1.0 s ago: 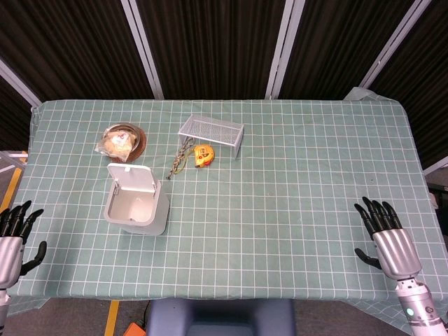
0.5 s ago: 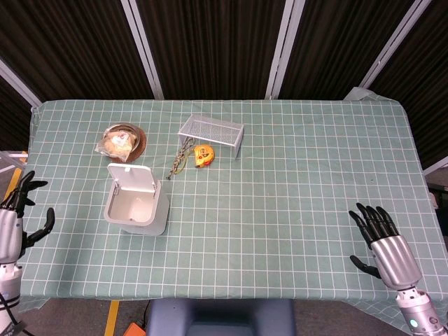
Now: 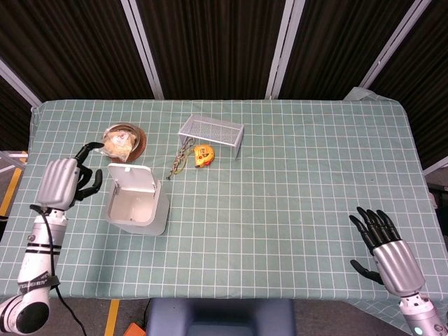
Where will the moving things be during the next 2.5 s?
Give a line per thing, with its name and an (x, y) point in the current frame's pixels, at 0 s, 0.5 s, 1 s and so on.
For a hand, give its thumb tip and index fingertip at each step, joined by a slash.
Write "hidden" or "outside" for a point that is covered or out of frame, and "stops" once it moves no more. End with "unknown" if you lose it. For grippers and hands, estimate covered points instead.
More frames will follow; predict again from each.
white hinged lid of small trash bin: (132, 178) (132, 178) (134, 182) (134, 200) stops
left robot hand: (99, 170)/(103, 145) (123, 177)/(129, 157) (120, 189)/(129, 172) (114, 219)/(124, 205) (109, 227)/(120, 208) (85, 240)/(93, 208)
right robot hand: (351, 261)/(350, 216) (351, 263)/(349, 217) (349, 266)/(347, 220) (344, 271)/(340, 225) (341, 274)/(335, 228) (339, 274)/(332, 228)

